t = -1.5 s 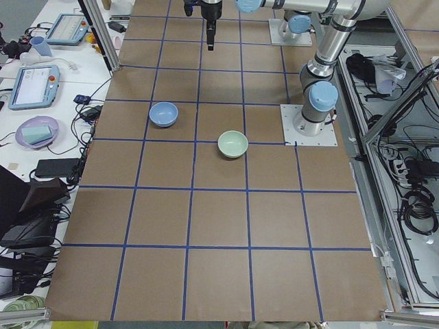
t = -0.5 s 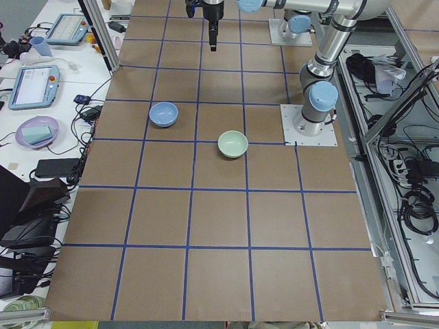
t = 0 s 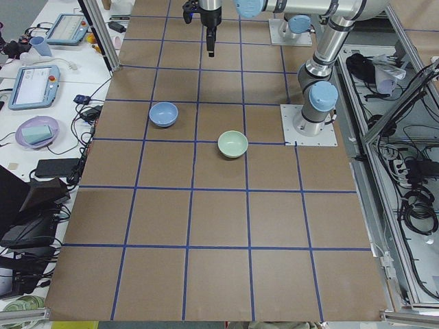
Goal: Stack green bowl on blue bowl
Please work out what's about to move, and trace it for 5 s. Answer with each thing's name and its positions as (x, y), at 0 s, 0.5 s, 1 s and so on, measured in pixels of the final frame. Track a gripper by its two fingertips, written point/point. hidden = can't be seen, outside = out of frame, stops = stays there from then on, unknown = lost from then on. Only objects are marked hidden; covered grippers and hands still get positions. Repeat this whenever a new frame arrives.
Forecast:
robot's left gripper: (212, 56)/(213, 42) (214, 89)/(216, 73) (225, 129)/(225, 110) (233, 152)/(232, 134) (237, 161)/(236, 143) (236, 164)/(236, 146) (235, 166)/(235, 149) (235, 166)/(235, 150) (234, 164)/(235, 153) (234, 160)/(234, 157) (234, 159)/(234, 157)

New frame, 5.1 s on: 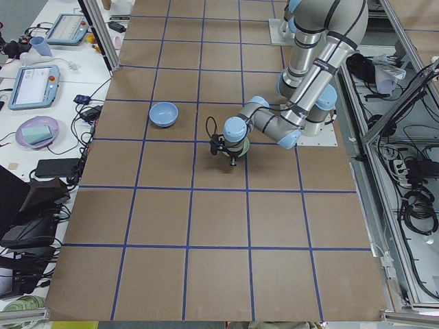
green bowl: (234, 145) (226, 140) (218, 135) (208, 128) (193, 114) (175, 106) (164, 102) (160, 104) (159, 108) (160, 111) (162, 113)
robot's left gripper: (234, 160)/(234, 157) (232, 159)/(232, 157) (224, 155)/(224, 154) (206, 142)/(207, 140) (188, 125)/(188, 123) (173, 116)/(173, 115) (163, 117)/(163, 115) (160, 120)/(159, 119) (160, 120)/(160, 118) (161, 120)/(161, 118) (161, 124)/(160, 113)

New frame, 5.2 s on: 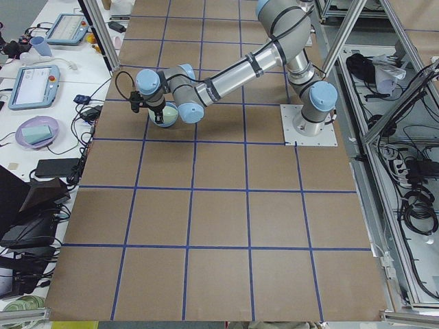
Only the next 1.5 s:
robot's left gripper: (161, 122)/(160, 109) (166, 104)/(167, 91) (180, 72)/(181, 58) (200, 51)/(201, 37)

